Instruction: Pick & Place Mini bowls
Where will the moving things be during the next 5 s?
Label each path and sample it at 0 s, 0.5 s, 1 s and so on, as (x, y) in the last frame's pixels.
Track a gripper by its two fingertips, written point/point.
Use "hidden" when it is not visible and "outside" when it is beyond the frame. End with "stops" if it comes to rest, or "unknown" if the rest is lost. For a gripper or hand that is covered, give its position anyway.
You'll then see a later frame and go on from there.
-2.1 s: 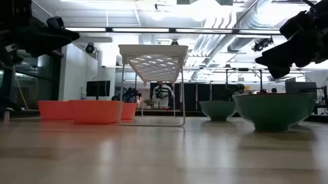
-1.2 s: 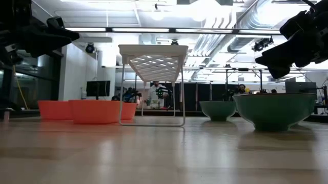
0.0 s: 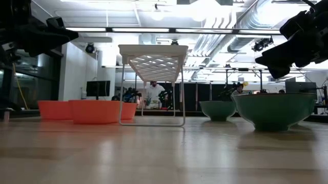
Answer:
orange mini bowl: (61, 110) (61, 110) (61, 110) (61, 110) (61, 110) (61, 110) (61, 110) (61, 110) (59, 110) (59, 109) (67, 95)
robot's left gripper: (76, 36)/(68, 40) (82, 37)/(77, 39) (64, 42)/(59, 40) (59, 54)/(54, 52) (62, 74)/(59, 73) (66, 92)/(65, 91) (63, 98)/(62, 98) (64, 105)/(64, 105) (63, 107)/(62, 107) (63, 106)/(63, 106) (69, 90)/(69, 90)

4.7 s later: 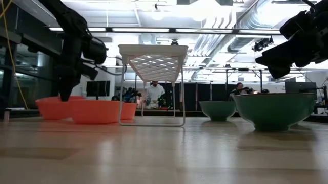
orange mini bowl: (60, 108) (72, 86) (94, 57) (112, 51) (130, 46) (140, 47) (144, 52) (149, 58) (152, 64) stops
robot's left gripper: (65, 100)/(65, 100) (75, 81)/(75, 81) (96, 59)/(96, 59) (119, 48)/(119, 48) (130, 50)/(130, 50) (141, 53)/(141, 53) (148, 55)/(148, 55) (147, 60)/(147, 60) (149, 63)/(149, 63) (148, 65)/(148, 65) (147, 65)/(148, 65)

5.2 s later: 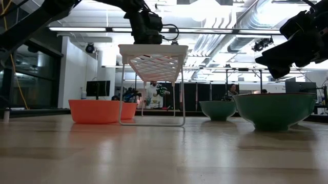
robot's left gripper: (147, 65)/(147, 65) (154, 64)/(155, 63) (153, 64)/(156, 61) (145, 63)/(143, 60) (140, 49)/(137, 47) (117, 38)/(111, 34) (78, 53)/(66, 49) (74, 81)/(56, 80) (76, 100)/(58, 100) (79, 106)/(61, 107) (73, 106)/(72, 106)

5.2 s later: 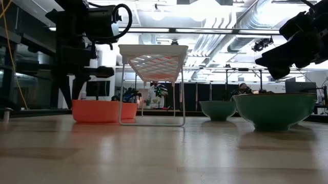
orange mini bowl: (97, 111) (83, 100) (85, 64) (101, 28) (116, 15) (133, 18) (148, 27) (154, 38) (156, 47) (157, 56) (156, 56)
robot's left gripper: (71, 106)/(70, 106) (46, 99)/(46, 99) (63, 52)/(63, 52) (80, 23)/(80, 23) (96, 6)/(96, 6) (119, 22)/(119, 22) (134, 25)/(134, 25) (138, 40)/(138, 40) (144, 52)/(144, 52) (145, 55)/(145, 55) (143, 55)/(143, 55)

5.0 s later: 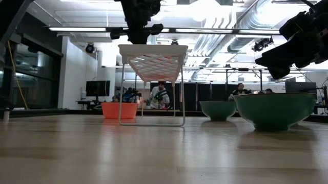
robot's left gripper: (143, 55)/(143, 55) (144, 54)/(144, 54) (144, 54)/(143, 54) (145, 54)/(143, 54) (145, 55)/(137, 57) (142, 52)/(136, 53) (150, 41)/(148, 42) (155, 43)/(155, 43) (155, 48)/(155, 48) (153, 54)/(153, 54) (159, 42)/(159, 42)

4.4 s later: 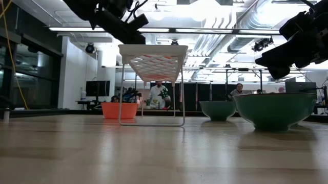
robot's left gripper: (153, 54)/(153, 54) (157, 43)/(157, 43) (159, 42)/(159, 42) (161, 48)/(162, 48) (154, 43)/(154, 43) (124, 57)/(124, 57) (117, 62)/(107, 65) (116, 79)/(106, 81) (110, 91)/(102, 93) (112, 99)/(102, 102) (110, 104)/(102, 107)

